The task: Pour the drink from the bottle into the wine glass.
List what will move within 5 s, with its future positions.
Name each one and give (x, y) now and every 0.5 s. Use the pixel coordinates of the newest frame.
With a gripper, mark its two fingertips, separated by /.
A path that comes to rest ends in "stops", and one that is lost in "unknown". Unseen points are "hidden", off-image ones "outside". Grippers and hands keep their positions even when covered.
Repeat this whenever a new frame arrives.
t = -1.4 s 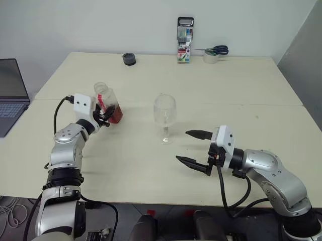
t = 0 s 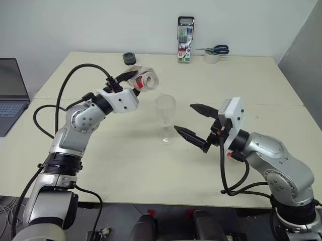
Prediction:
clear plastic bottle with red label: (141, 78) (142, 78) (143, 76) (143, 75) (143, 73) (143, 70) (144, 68) (144, 66) (145, 69) (146, 72) (146, 76)
left gripper: (138, 71)/(143, 87) (141, 72)/(143, 87) (142, 69)/(144, 85) (143, 68)/(144, 84) (143, 67)/(143, 82) (144, 62)/(143, 78) (144, 61)/(144, 77) (144, 59)/(144, 75) (146, 62)/(146, 78) (146, 65)/(147, 81) (146, 69)/(148, 85)
right gripper: (190, 105)/(174, 126) (187, 106)/(171, 126) (187, 108)/(171, 128) (187, 110)/(171, 129) (192, 109)/(177, 130) (199, 109)/(185, 131) (199, 111)/(186, 133) (200, 113)/(187, 135) (199, 114)/(187, 137) stops

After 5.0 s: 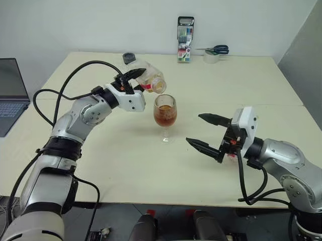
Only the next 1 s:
clear plastic bottle with red label: (146, 76) (126, 92) (106, 112)
left gripper: (146, 69)/(148, 85) (120, 87)/(131, 97) (96, 111)/(114, 115)
right gripper: (198, 115)/(186, 138) (185, 120)/(175, 144) (172, 123)/(163, 148)

